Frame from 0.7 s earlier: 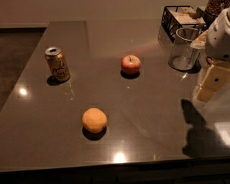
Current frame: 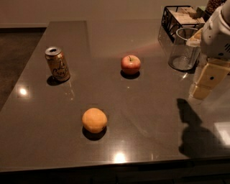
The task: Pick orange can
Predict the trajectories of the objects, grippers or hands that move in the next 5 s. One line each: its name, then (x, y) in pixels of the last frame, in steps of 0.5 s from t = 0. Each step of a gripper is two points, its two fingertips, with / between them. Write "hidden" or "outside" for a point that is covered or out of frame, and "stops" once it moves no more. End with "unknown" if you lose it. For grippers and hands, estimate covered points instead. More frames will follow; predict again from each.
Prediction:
orange soda can: (57, 64) (57, 64) (57, 64) (57, 64) (57, 64) (57, 64) (57, 64) (56, 65) (58, 60) (61, 52) (63, 43)
robot gripper: (193, 102)/(187, 43) (160, 93)/(162, 40) (128, 83)/(138, 36) (100, 81)/(114, 38) (73, 78)/(91, 39) (53, 77)/(72, 42) (36, 76)/(57, 44) (37, 69)/(55, 51) (40, 61)/(57, 50) (43, 51)/(60, 42) (44, 41)/(62, 33)

